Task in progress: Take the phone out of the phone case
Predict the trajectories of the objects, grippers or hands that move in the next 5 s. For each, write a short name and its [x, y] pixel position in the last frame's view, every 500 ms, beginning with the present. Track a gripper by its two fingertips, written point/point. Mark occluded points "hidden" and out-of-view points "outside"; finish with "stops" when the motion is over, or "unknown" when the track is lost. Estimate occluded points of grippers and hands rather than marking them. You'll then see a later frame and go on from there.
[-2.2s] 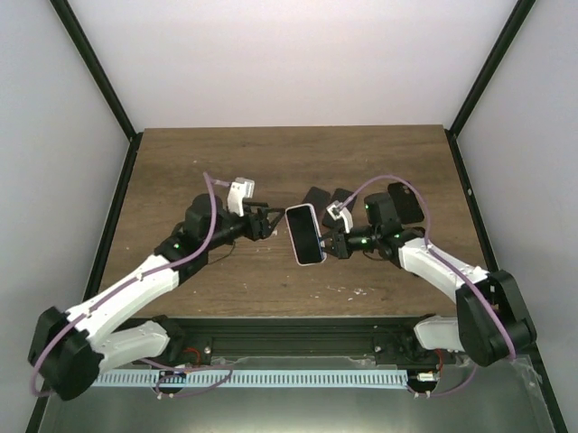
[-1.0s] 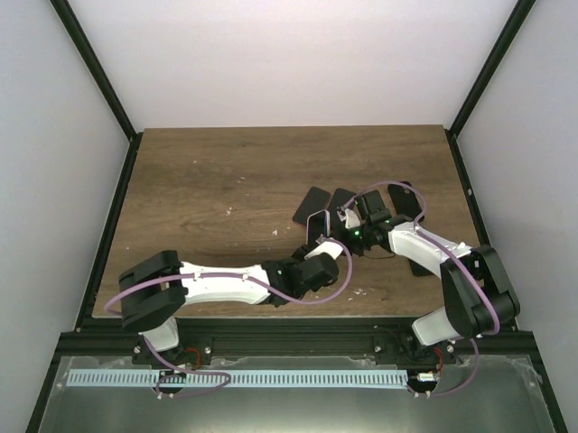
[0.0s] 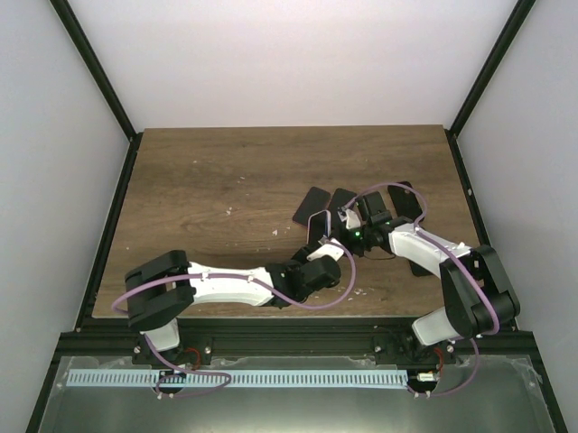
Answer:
dark blue phone with black screen: [318, 232] [319, 230] [320, 228] [321, 227] [319, 229] [302, 228] [292, 235] [290, 245] [289, 246] stops
pale pink phone case: [319, 232] [319, 230] [321, 228] [322, 227] [322, 227] [336, 222] [378, 194] [388, 187] [385, 189] stops
robot's left gripper: [315, 248]/[326, 257] [315, 245]/[322, 252] [311, 239]/[324, 250] [318, 242]/[322, 246] [318, 240]/[320, 242] [294, 234]/[296, 235] [278, 247]/[280, 248] [284, 253]/[285, 255] [289, 254]/[289, 255] [291, 258]/[293, 262] [291, 257]/[298, 271]
robot's right gripper: [322, 247]/[324, 247] [321, 243]/[322, 244] [323, 242]/[325, 243] [324, 240]/[325, 241] [324, 239]/[325, 239] [337, 236]/[339, 236] [385, 196]/[387, 196] [389, 200]/[391, 199] [385, 202]/[387, 202] stops

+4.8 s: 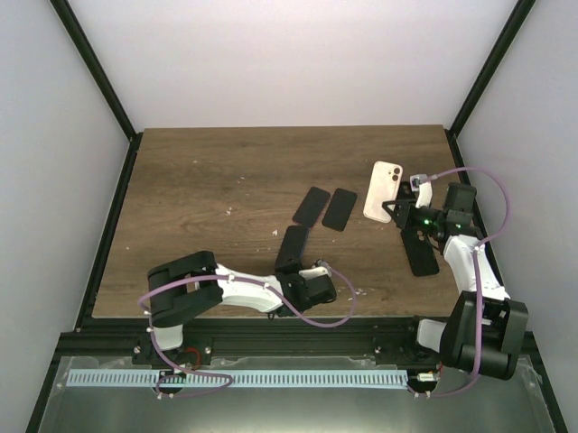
pale pink phone case: [383, 192] [383, 192] [381, 195] [380, 201] [380, 207] [382, 210] stops
robot's left gripper: [292, 258]/[295, 267] [293, 255]/[303, 273] [277, 234]/[299, 253] [245, 228]/[271, 243] [242, 226]/[269, 241] [241, 226]/[268, 241] [241, 226]/[268, 240] [231, 218]/[260, 232] [190, 202]/[225, 209] [178, 208]/[213, 211] [184, 209]/[217, 213]
robot's right gripper: [384, 204]/[386, 204] [384, 204]/[386, 204] [394, 183]/[396, 182] [385, 213]/[386, 213] [386, 218]/[387, 218] [389, 216]/[394, 217] [396, 213]/[403, 214] [392, 201]/[401, 200] [390, 181]/[423, 169] [388, 193]/[419, 186] [392, 190]/[423, 187]

